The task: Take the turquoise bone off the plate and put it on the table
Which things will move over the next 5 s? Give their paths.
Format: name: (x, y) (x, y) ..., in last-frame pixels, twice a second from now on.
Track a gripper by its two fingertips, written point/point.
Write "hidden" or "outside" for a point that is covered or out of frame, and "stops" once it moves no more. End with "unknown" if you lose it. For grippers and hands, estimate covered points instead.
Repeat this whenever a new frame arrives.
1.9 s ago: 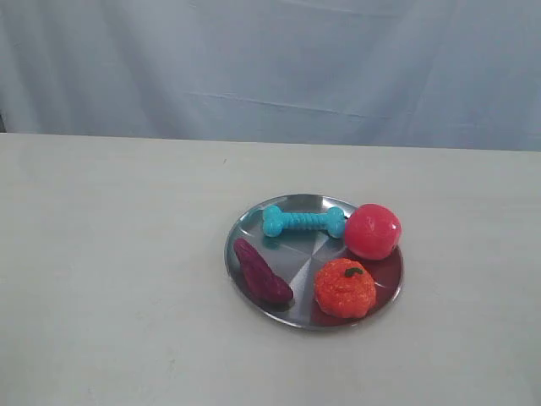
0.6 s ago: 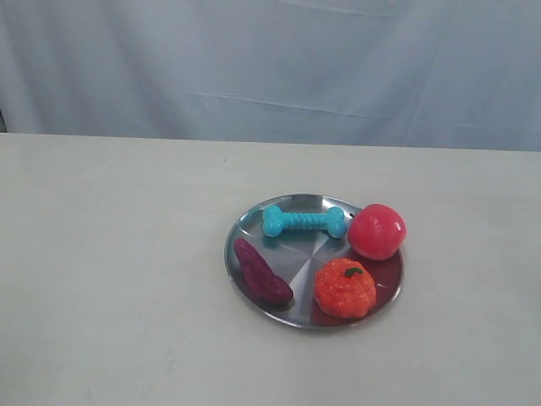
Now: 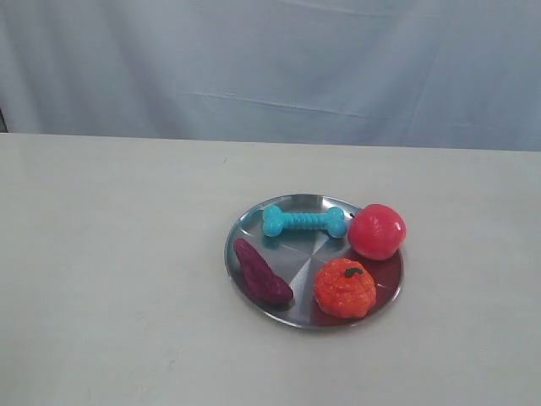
turquoise toy bone: (304, 222) (304, 222) (304, 222) (304, 222) (304, 222) (304, 222) (308, 219) (300, 193) (349, 128) (418, 175) (449, 245)
robot's right gripper: outside outside (361, 177)/(385, 160) (292, 198)/(309, 175) (292, 224)/(306, 201) (294, 231)/(305, 208) (298, 231)/(309, 208) (294, 222)/(302, 207) (317, 120)/(335, 110) (454, 129)/(476, 128) (431, 239)/(452, 239)

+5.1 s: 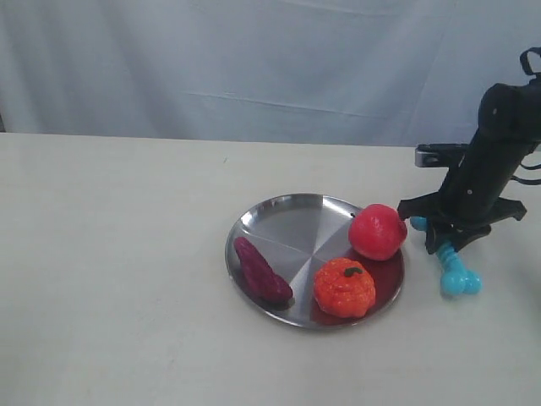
robot's right gripper: (430, 246)/(451, 246) (429, 250)/(457, 249) (427, 248)/(459, 247) (464, 161)/(467, 161) outside outside outside outside outside outside outside

